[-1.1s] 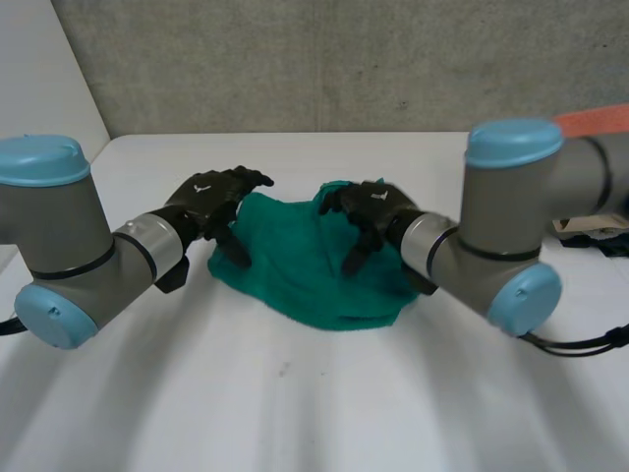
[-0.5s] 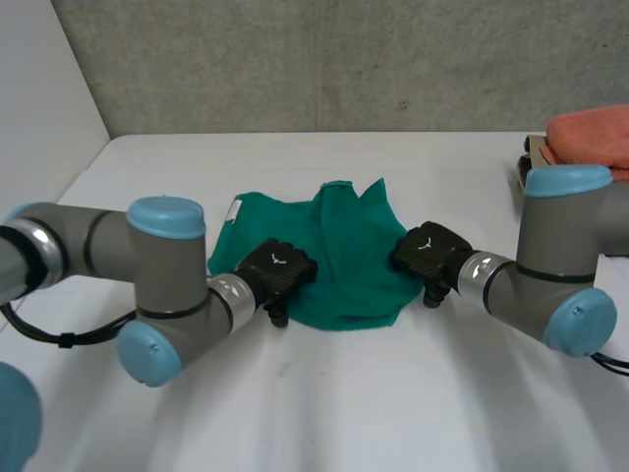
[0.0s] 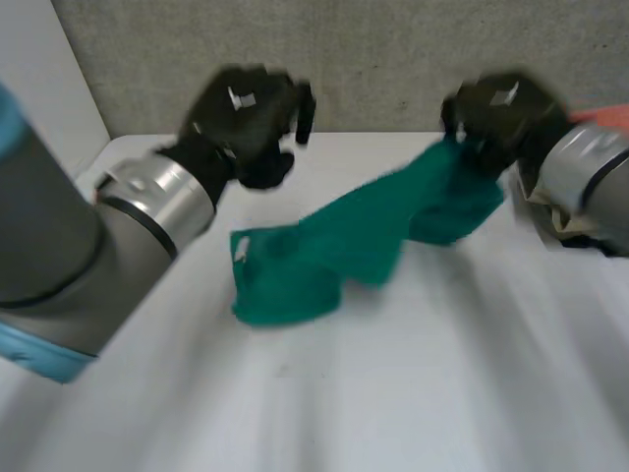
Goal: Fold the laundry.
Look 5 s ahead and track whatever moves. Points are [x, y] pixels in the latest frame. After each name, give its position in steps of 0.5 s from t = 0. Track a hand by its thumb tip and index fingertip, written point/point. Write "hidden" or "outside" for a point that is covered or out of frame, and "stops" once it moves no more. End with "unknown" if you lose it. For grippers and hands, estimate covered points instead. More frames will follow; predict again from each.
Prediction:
green towel: [359, 231] [372, 243] [386, 256] [393, 251] [325, 274] [300, 284] [298, 287] [297, 283] [275, 226] [314, 74] [326, 201]
left robot hand: [288, 160]/[302, 141] [322, 237]/[329, 192] [357, 314]/[357, 243] [346, 269]/[352, 228] [273, 265]/[287, 216] [252, 307]/[273, 256] [258, 350]/[290, 303] [253, 265]/[262, 240] [221, 85]/[220, 54] outside [140, 192]/[143, 176]
right robot hand: [469, 154]/[450, 138] [447, 145]/[427, 128] [425, 136]/[404, 118] [451, 138]/[432, 118] [420, 230]/[396, 191] [419, 281]/[385, 220] [465, 337]/[427, 257] [457, 310]/[436, 233] [404, 261]/[394, 235] outside [465, 241]/[447, 218]

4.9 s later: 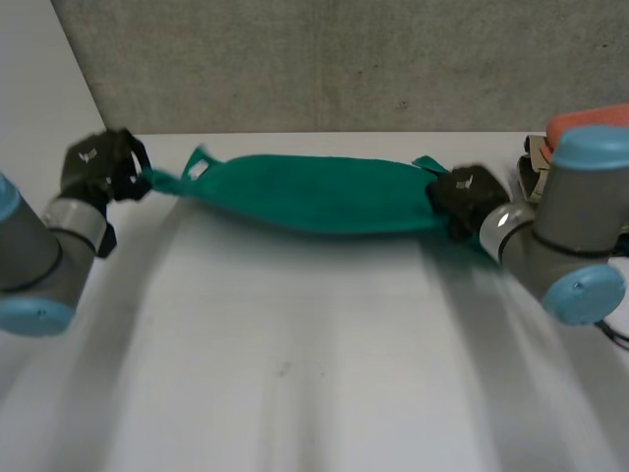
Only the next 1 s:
green towel: [322, 197] [339, 218] [349, 290]
left robot hand: [143, 188]/[147, 172] [126, 208]/[126, 192] [113, 299]/[119, 281]
right robot hand: [455, 234]/[435, 209] [505, 269]/[494, 254] [580, 354]/[544, 327]

